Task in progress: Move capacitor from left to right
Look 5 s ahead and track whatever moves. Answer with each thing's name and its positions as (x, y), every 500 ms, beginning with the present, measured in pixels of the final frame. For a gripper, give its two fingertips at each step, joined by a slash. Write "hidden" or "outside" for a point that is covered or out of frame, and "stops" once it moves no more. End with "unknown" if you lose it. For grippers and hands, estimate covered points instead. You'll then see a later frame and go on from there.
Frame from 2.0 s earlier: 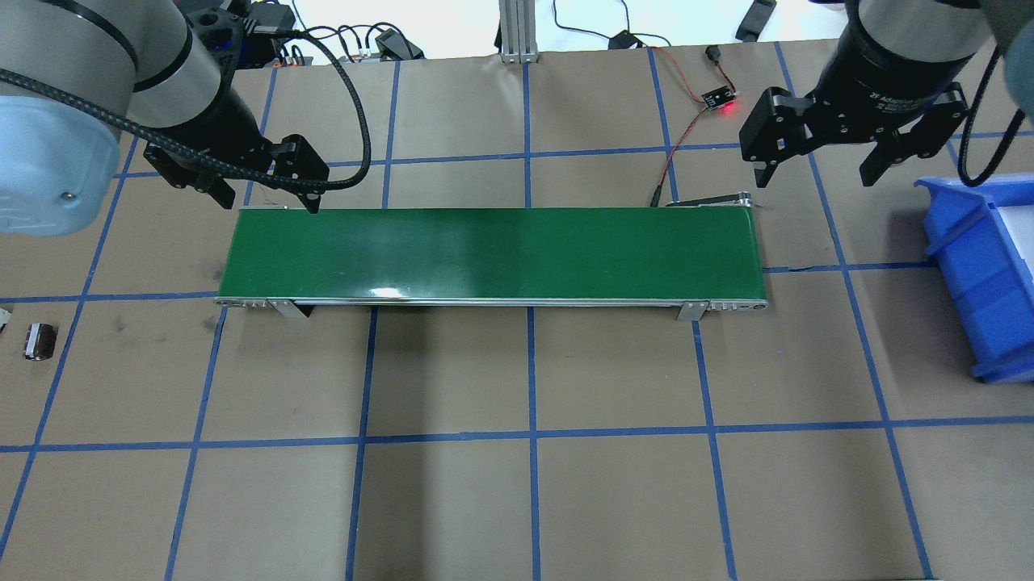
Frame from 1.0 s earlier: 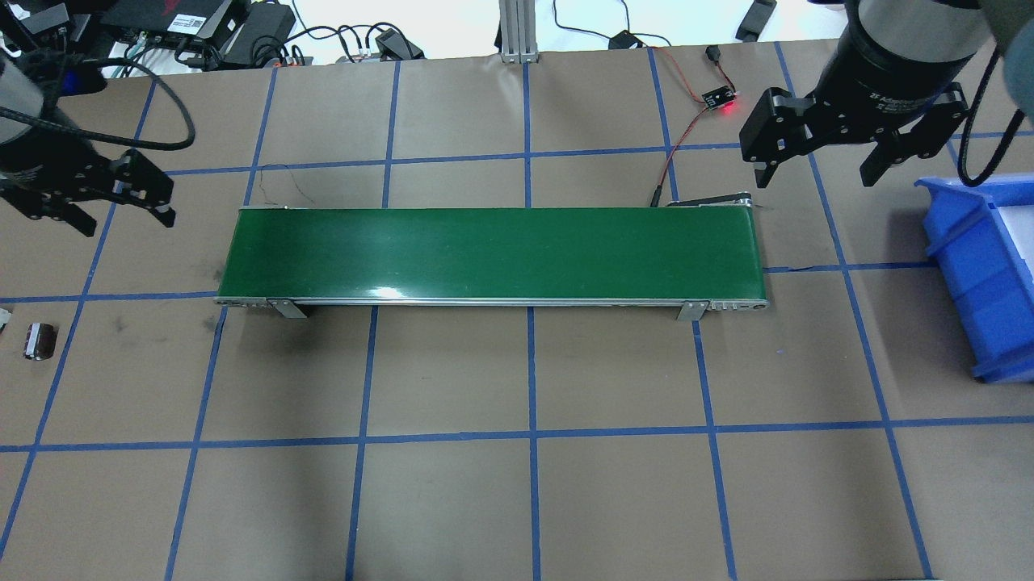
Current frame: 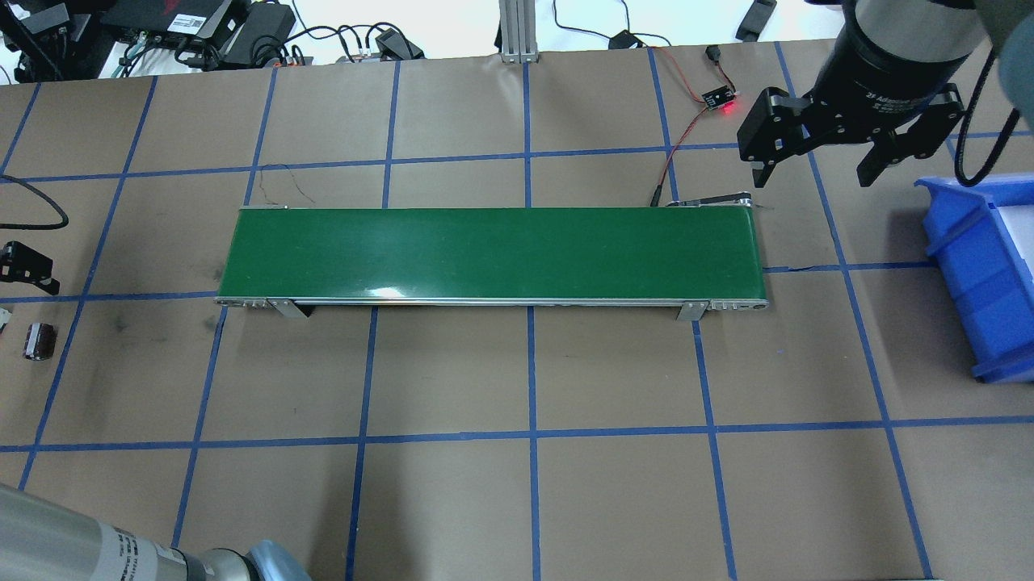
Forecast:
dark cylindrical capacitor: (40, 341) (40, 341) (40, 341) (40, 341) (40, 340) (29, 335) (12, 297) hidden hidden hidden (258, 240)
robot's left gripper: outside/(53, 287) outside/(54, 321) (0, 367)/(58, 354) (0, 368)/(59, 356) (9, 363)/(54, 354) (14, 350)/(37, 346) (1, 291)/(26, 290) (92, 219)/(116, 222) (193, 206)/(216, 208) (229, 222)/(250, 225) (241, 240)/(262, 240)

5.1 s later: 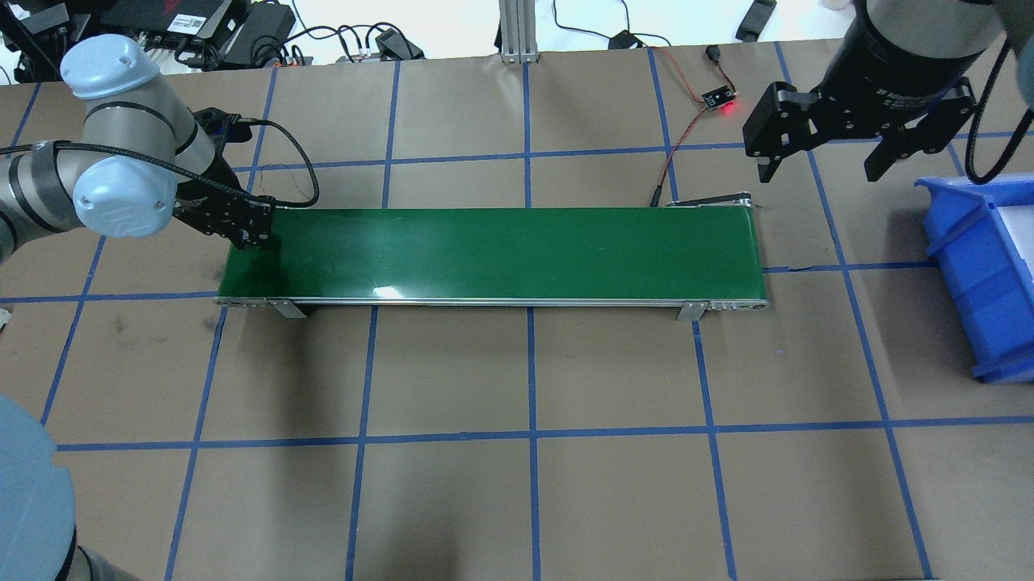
dark cylindrical capacitor: (258, 240) (264, 242) (298, 240) (338, 240) (367, 240) (394, 240) (421, 240) (458, 240) (480, 240) (504, 240) (544, 240)
robot's left gripper: (244, 244)/(265, 244) (243, 247)/(265, 246) (213, 240)/(274, 238) (178, 238)/(251, 235) (189, 239)/(264, 241) (197, 242)/(271, 244) (202, 246)/(275, 248) (209, 249)/(280, 250) (208, 250)/(280, 250) (213, 257)/(286, 248) (214, 258)/(286, 249)
robot's right gripper: (760, 180)/(855, 180) (760, 180)/(856, 180) (760, 180)/(856, 180) (756, 170)/(850, 171) (719, 182)/(796, 182) (686, 215)/(749, 216) (674, 217)/(734, 220) (647, 209)/(703, 218) (651, 216)/(706, 222) (655, 226)/(710, 228) (662, 227)/(717, 230)

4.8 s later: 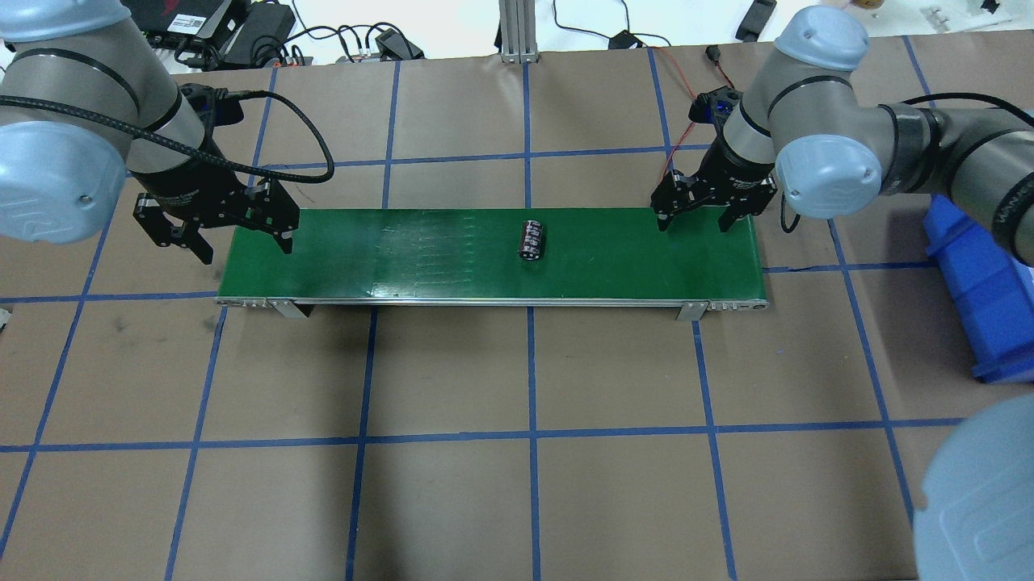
dark cylindrical capacitor: (532, 240) (561, 240) (591, 240) (619, 240) (649, 240) (680, 239) (704, 239) (751, 197) (838, 159) (919, 147) hidden
robot's left gripper: (213, 258)/(286, 248) (213, 259)/(286, 249) (229, 266)/(300, 251) (231, 260)/(303, 247) (254, 249)/(329, 245) stops
robot's right gripper: (661, 227)/(716, 229) (661, 227)/(717, 230) (659, 226)/(715, 230) (658, 226)/(714, 231) (657, 226)/(713, 232) (657, 226)/(713, 232) (678, 233)/(715, 235) (720, 207)/(742, 206) (820, 147)/(846, 141) (1001, 155)/(1025, 146) (1024, 217)/outside

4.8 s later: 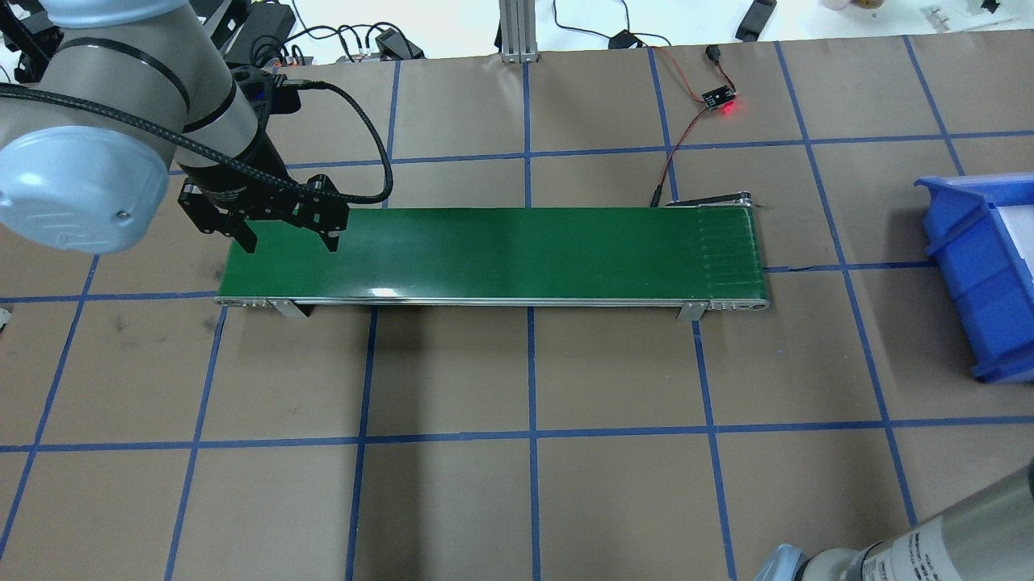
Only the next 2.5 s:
robot's right gripper: outside (1010, 239)/(1028, 230) outside (1031, 163)/outside (835, 152)/(919, 133) (684, 180)/(769, 166)

